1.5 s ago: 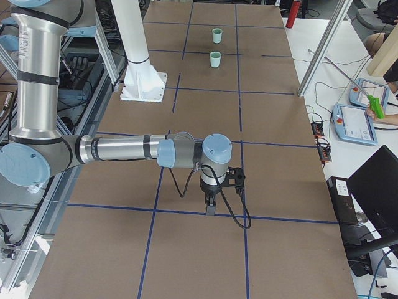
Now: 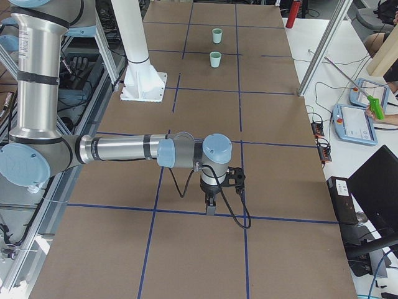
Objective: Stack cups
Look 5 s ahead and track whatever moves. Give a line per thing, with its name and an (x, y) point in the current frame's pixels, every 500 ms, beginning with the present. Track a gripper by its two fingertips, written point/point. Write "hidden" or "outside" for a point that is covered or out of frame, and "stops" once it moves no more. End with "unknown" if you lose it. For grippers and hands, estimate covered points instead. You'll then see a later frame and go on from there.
pale green cup: (217, 35) (217, 35) (217, 35) (217, 35) (217, 35) (218, 29) (220, 25) (223, 25) (222, 34) (220, 43) (219, 45)
robot's left gripper: (223, 4)/(223, 10) (216, 19)/(217, 24) (218, 25)/(218, 30) (216, 29)/(216, 34) (214, 33)/(214, 36) (214, 32)/(214, 32) (218, 18)/(218, 18) (219, 25)/(219, 26) (216, 39)/(216, 39) (216, 43)/(216, 43) (215, 45)/(215, 45)

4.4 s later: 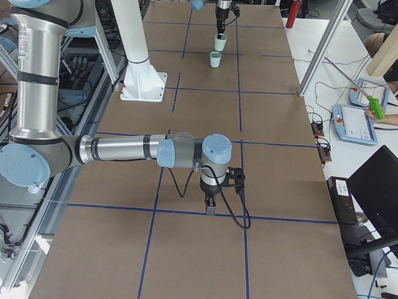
pale green cup: (220, 42) (219, 45) (218, 47) (218, 50) (216, 55) stops
robot's left gripper: (216, 43)/(216, 43) (215, 45)/(215, 45) (214, 46)/(214, 46) (214, 47)/(214, 48) (214, 45)/(215, 49) (219, 32)/(220, 38) (229, 13)/(227, 19) (225, 0)/(224, 6) outside/(219, 4) outside/(218, 2) outside/(216, 1)

